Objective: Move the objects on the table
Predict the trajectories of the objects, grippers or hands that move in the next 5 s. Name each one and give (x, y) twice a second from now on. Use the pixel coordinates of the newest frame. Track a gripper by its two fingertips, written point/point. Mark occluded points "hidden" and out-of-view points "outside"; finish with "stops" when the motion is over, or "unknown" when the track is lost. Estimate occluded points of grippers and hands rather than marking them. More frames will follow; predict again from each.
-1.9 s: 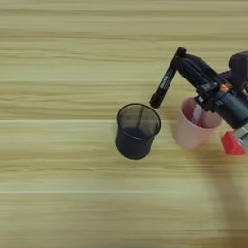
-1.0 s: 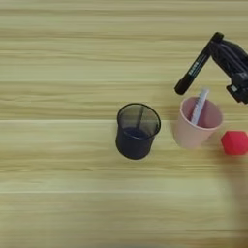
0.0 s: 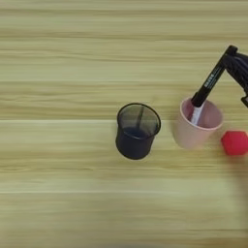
black marker: (214, 76) (209, 88) (204, 97) (197, 104) (194, 109) stops
white marker: (197, 113) (203, 115) (205, 117) (202, 116) stops
black robot gripper: (225, 55)/(232, 52) (219, 67)/(226, 64) (212, 76)/(219, 73) (204, 80)/(212, 78) (198, 82)/(212, 80) (191, 80)/(215, 76) (183, 79)/(215, 71) (157, 98)/(187, 79) (109, 148)/(134, 115) (92, 169)/(116, 133) (75, 189)/(99, 150)

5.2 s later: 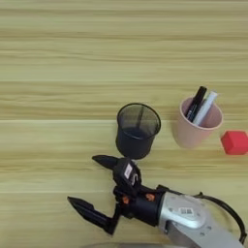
black mesh pen holder: (137, 131) (137, 131) (137, 131) (138, 129) (142, 123) (143, 119) stops
black robot gripper: (68, 197)/(92, 157) (71, 198)/(95, 160) (78, 184)/(103, 153) (82, 173)/(108, 147) (88, 163)/(115, 141) (91, 158)/(118, 137) (84, 159)/(112, 134) (78, 160)/(106, 131) (96, 125)/(129, 96) (179, 71)/(207, 60) (232, 61)/(246, 60)

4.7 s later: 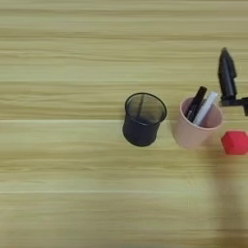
black robot gripper: (225, 48)/(246, 46) (236, 70)/(246, 70) (246, 93)/(246, 93) (232, 106)/(246, 105) (222, 117)/(246, 115) (217, 126)/(246, 124) (215, 131)/(246, 129) (212, 134)/(246, 133) (211, 135)/(245, 133) (215, 136)/(245, 133) (219, 136)/(245, 133)

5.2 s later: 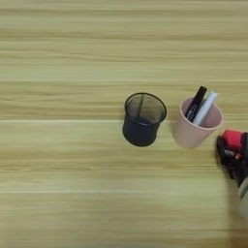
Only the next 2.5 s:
red cube: (233, 141) (238, 135) (242, 129) (246, 113) hidden (246, 90)
black robot gripper: (219, 136)/(245, 133) (224, 129)/(246, 129) (227, 121)/(246, 121) (240, 105)/(246, 105) (244, 90)/(246, 90) (240, 82)/(246, 81)

